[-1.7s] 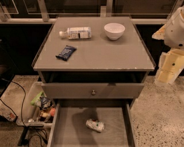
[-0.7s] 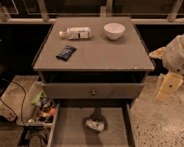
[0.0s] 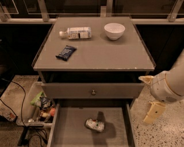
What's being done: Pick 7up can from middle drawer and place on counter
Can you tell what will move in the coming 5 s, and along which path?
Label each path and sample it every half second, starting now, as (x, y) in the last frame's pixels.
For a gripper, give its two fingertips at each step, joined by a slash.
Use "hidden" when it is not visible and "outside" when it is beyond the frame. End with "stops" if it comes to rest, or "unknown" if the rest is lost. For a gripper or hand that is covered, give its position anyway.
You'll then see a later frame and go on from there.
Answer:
white gripper with yellow fingers: (139, 78)/(144, 123) (134, 83)/(138, 126) (128, 92)/(126, 132) (123, 98)/(118, 135) (120, 102)/(113, 137) (116, 106)/(109, 140) (113, 109)/(104, 142) (110, 111)/(101, 142) (109, 112)/(99, 141) (106, 113)/(97, 140) (102, 113)/(94, 140)

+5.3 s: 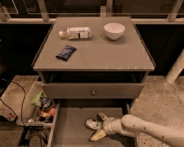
7up can: (95, 125) (95, 125) (94, 125) (94, 125) (94, 125) (96, 124) (100, 121) (106, 112) (116, 98) (117, 96) (120, 90)
white gripper with yellow fingers: (99, 113)/(91, 140) (98, 115)/(91, 137) (95, 119)/(91, 131) (95, 119)/(91, 131) (95, 119)/(91, 131) (98, 117)/(94, 129) (101, 115)/(98, 127) (108, 105)/(104, 119) (117, 91)/(113, 105) (118, 89)/(114, 103) (120, 83)/(116, 98)

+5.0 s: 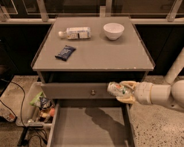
7up can: (120, 90) (125, 77) (134, 56) (136, 52) (134, 48) (128, 43) (116, 39) (112, 43) (108, 48) (107, 48) (107, 49)
white gripper with yellow fingers: (120, 83)/(116, 98) (124, 67)/(121, 85) (134, 46)/(131, 65) (136, 42)/(132, 62) (133, 37)/(130, 57) (127, 33)/(124, 51) (116, 30)/(114, 46) (111, 36)/(109, 50) (108, 40)/(106, 53) (107, 41)/(105, 54) (107, 41)/(105, 54)

